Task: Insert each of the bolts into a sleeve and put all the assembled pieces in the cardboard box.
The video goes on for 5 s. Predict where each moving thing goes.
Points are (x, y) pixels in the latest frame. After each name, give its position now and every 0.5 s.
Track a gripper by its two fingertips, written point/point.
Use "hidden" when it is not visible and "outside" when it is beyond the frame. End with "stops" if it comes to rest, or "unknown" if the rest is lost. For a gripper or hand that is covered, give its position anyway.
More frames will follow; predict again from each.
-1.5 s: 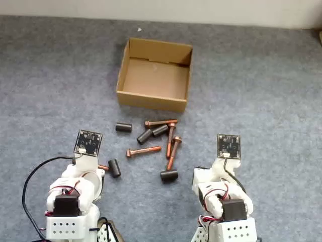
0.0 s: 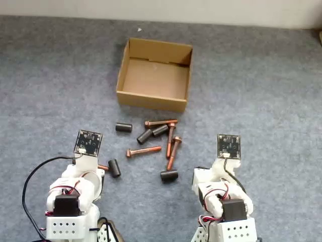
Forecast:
left gripper: (84, 170)/(90, 171) (84, 170)/(90, 171) (84, 170)/(90, 171) (83, 170)/(89, 171) (83, 170)/(89, 171) (83, 170)/(89, 171) (83, 170)/(89, 171) (83, 170)/(89, 171) (83, 170)/(89, 171) (82, 169)/(88, 170) (76, 160)/(83, 162)
right gripper: (204, 172)/(210, 170) (206, 167)/(212, 164) (209, 161)/(215, 157) (196, 169)/(204, 160) (172, 187)/(183, 170) (167, 188)/(176, 168) (167, 186)/(173, 168) (170, 184)/(173, 169) (175, 185)/(176, 173) (180, 189)/(184, 177) (188, 168)/(195, 159)

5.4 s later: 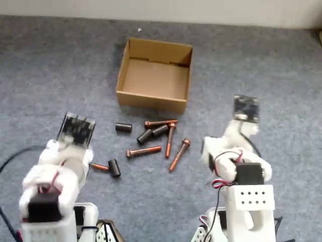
black sleeve: (206, 147) (223, 143) (240, 140) (245, 137) (233, 135) (220, 134) (163, 138) (133, 159) (129, 164) (130, 162) (132, 159)
copper bolt: (180, 154) (180, 154) (180, 154) (180, 154) hidden hidden (111, 108) (111, 121) (124, 131) (128, 137) (130, 141)
left gripper: (70, 145)/(78, 146) (111, 144)/(121, 148) (151, 142)/(163, 150) (173, 136)/(186, 145) (170, 123)/(179, 129) (166, 109)/(173, 113) (115, 104)/(127, 106) (104, 115)/(117, 116) (117, 125)/(131, 127) (122, 130)/(141, 135) (123, 134)/(150, 143)
right gripper: (204, 152)/(211, 143) (220, 149)/(228, 140) (236, 145)/(246, 137) (241, 142)/(251, 134) (228, 140)/(238, 132) (216, 139)/(225, 130) (156, 141)/(170, 134) (125, 162)/(139, 151) (121, 168)/(135, 154) (122, 165)/(136, 151) (124, 161)/(137, 148)

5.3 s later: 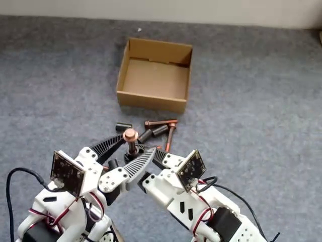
black sleeve: (132, 157) (135, 155) (147, 142) (152, 123) (146, 102) (140, 82) (139, 80) (138, 82) (138, 84) stops
copper bolt: (131, 144) (134, 147) (147, 139) (152, 120) (146, 100) (140, 81) (139, 78) (138, 81) (137, 83) stops
left gripper: (124, 137)/(155, 148) (123, 134)/(154, 150) (109, 130)/(139, 142) (95, 128)/(123, 133) (84, 128)/(109, 129) (72, 129)/(95, 124) (67, 129)/(90, 123) (64, 129)/(87, 122) (61, 130)/(83, 122) stops
right gripper: (125, 159)/(138, 147) (126, 155)/(141, 143) (138, 141)/(155, 132) (143, 122)/(159, 116) (139, 104)/(153, 99) (135, 86)/(147, 82) (135, 97)/(148, 92) (136, 114)/(151, 109) (137, 132)/(154, 127) (138, 139)/(151, 132) (141, 139)/(152, 132)

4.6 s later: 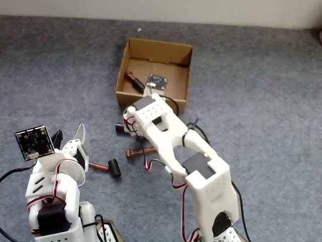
copper bolt: (91, 164) (91, 164) (91, 164) (91, 164) (91, 164) (90, 161) (90, 156) (93, 157) (85, 147) (70, 127) (73, 116)
left gripper: (60, 130)/(82, 122) (61, 130)/(82, 122) (72, 125)/(96, 122) (76, 144)/(108, 146) (76, 160)/(112, 164) (74, 164)/(106, 164) (72, 160)/(100, 152) (80, 152)/(93, 149) (79, 138)/(88, 137) (67, 114)/(75, 114) (68, 109)/(79, 108)
right gripper: (139, 140)/(150, 133) (141, 139)/(152, 132) (172, 138)/(182, 131) (188, 142)/(198, 135) (198, 145)/(208, 138) (198, 145)/(208, 138) (198, 145)/(208, 138) (198, 145)/(208, 138) (198, 145)/(208, 138) (192, 146)/(201, 139) (157, 147)/(168, 138)

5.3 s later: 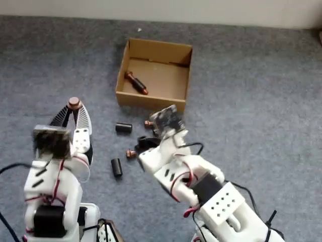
black sleeve: (143, 143) (132, 150) (128, 153) (131, 151) (132, 150) (133, 149) (132, 148) (138, 143) (151, 128) (150, 93) (146, 77)
copper bolt: (75, 109) (90, 112) (118, 119) (127, 128) (128, 129) (130, 132) (131, 141) (137, 140) (150, 125) (150, 90) (146, 74)
left gripper: (69, 105)/(81, 104) (84, 108)/(97, 107) (112, 113)/(125, 114) (120, 123)/(134, 124) (122, 124)/(136, 125) (124, 126)/(139, 128) (126, 129)/(149, 136) (115, 127)/(145, 137) (91, 119)/(111, 122) (74, 121)/(84, 119) (70, 126)/(78, 123)
right gripper: (136, 148)/(148, 138) (124, 153)/(136, 142) (120, 156)/(131, 144) (124, 154)/(137, 141) (125, 153)/(138, 140) (126, 152)/(139, 139) (126, 151)/(138, 139) (132, 146)/(146, 135) (143, 130)/(159, 120) (142, 93)/(158, 86) (139, 78)/(155, 72)

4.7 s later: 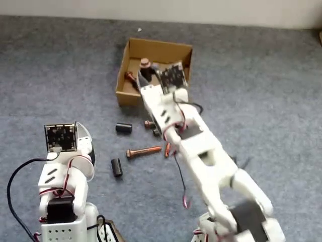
black sleeve: (146, 74) (146, 79) (146, 83) hidden (142, 91) (142, 91) (142, 91) hidden hidden (142, 91) (142, 91)
copper bolt: (146, 71) (146, 77) (147, 82) hidden (141, 88) (141, 88) (141, 88) hidden hidden (141, 88) (141, 88)
black sleeve: (124, 128) (124, 128) (124, 128) (124, 128) hidden hidden hidden hidden hidden hidden (223, 124)
left gripper: (70, 125)/(77, 122) (70, 126)/(78, 123) (66, 127)/(73, 124) (47, 127)/(55, 123) (46, 128)/(54, 123) (46, 127)/(55, 123) (47, 127)/(55, 123) (47, 127)/(55, 123) (47, 127)/(55, 123) (64, 125)/(75, 121) (87, 120)/(98, 120)
right gripper: (138, 73)/(153, 68) (140, 81)/(156, 74) (139, 94)/(156, 87) (129, 128)/(144, 117) (119, 139)/(130, 123) (118, 135)/(126, 121) (120, 132)/(126, 121) (123, 124)/(130, 114) (126, 115)/(134, 106) (162, 125)/(171, 118) (200, 128)/(212, 124)

